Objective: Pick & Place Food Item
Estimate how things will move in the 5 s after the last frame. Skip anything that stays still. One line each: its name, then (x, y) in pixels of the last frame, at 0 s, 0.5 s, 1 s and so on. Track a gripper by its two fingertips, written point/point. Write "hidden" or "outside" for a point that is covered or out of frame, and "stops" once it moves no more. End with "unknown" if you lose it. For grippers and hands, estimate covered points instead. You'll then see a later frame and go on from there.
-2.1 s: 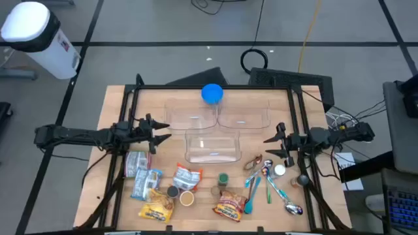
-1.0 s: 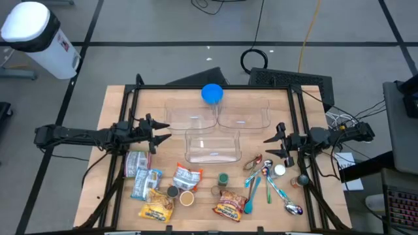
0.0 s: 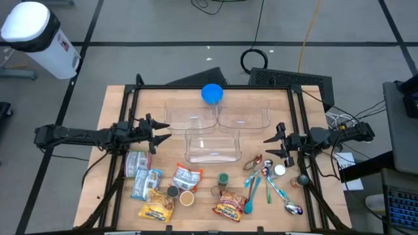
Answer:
robot's right gripper: (263, 152)/(262, 145) (263, 152)/(262, 145) (263, 152)/(262, 145) (264, 152)/(262, 145) (268, 148)/(266, 140) (277, 144)/(272, 136) (262, 165)/(265, 152) (295, 177)/(308, 168) (296, 176)/(308, 168) (291, 173)/(300, 163) (288, 178)/(295, 167)

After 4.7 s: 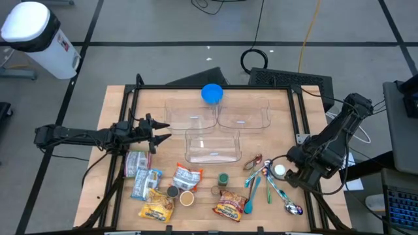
robot's right gripper: (290, 173)/(299, 163) (287, 180)/(294, 169) (286, 180)/(294, 169) (285, 178)/(293, 167) (284, 175)/(292, 165) (285, 176)/(293, 166) (287, 178)/(295, 168) (295, 177)/(305, 168) (301, 181)/(313, 173) (299, 182)/(310, 175) (304, 182)/(311, 178)

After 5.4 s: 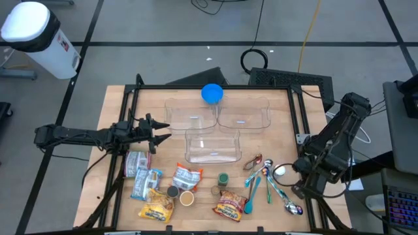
spice jar with dark lid: hidden hidden (238, 145) (233, 104) (246, 102) (255, 102) hidden hidden hidden (259, 110) (259, 110)
robot's right gripper: (305, 191)/(311, 185) (283, 195)/(285, 188) (245, 148)/(248, 139) (243, 98)/(247, 92) (258, 101)/(263, 95) (259, 105)/(263, 99) (262, 111)/(266, 105) (262, 112)/(266, 104) (269, 107)/(275, 99) (255, 121)/(259, 110) (257, 147)/(254, 133)

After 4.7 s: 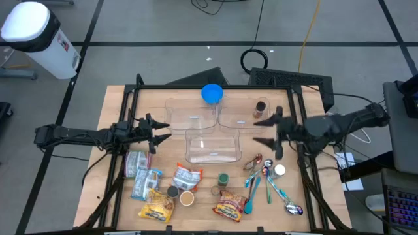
spice jar with white lid: (278, 172) (278, 172) hidden hidden hidden hidden hidden hidden hidden (269, 141) (264, 127)
robot's right gripper: (252, 137)/(253, 124) (253, 150)/(251, 136) (241, 168)/(241, 153) (272, 171)/(279, 157) (278, 170)/(286, 158) (274, 173)/(282, 161) (275, 175)/(283, 164) (276, 174)/(285, 164) (279, 173)/(284, 167) (282, 157)/(288, 151) (270, 122)/(276, 117)

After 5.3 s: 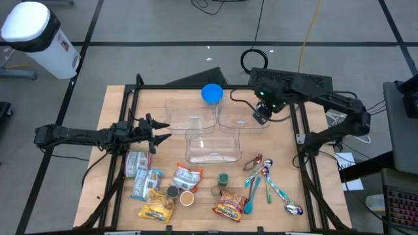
small brown spice packet: (251, 164) (251, 164) (251, 164) (251, 164) (251, 164) (251, 164) (251, 164) (251, 164) (251, 164) (250, 164) (246, 142)
robot's right gripper: (262, 113)/(268, 108) (260, 114)/(265, 108) (262, 120)/(267, 115) (261, 122)/(266, 117) (262, 125)/(271, 115) (267, 119)/(277, 110) (254, 152)/(251, 137) (256, 174)/(250, 158) (255, 164)/(253, 151) (254, 159)/(254, 156) (251, 143)/(251, 143)

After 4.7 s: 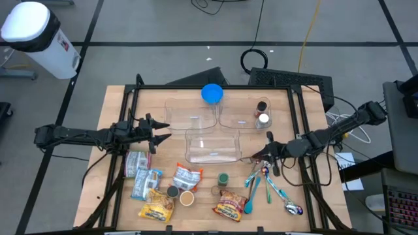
small brown spice packet: (248, 162) (245, 128) (236, 108) (233, 108) (229, 108) (227, 109) (227, 111) stops
robot's right gripper: (252, 157)/(252, 156) (252, 124)/(252, 124) (240, 101)/(240, 101) (233, 97)/(233, 97) (232, 101)/(232, 101) (231, 103)/(231, 103) (231, 108)/(233, 105) (232, 111)/(237, 103) (247, 137)/(250, 128) (260, 154)/(263, 148) (256, 159)/(260, 154)

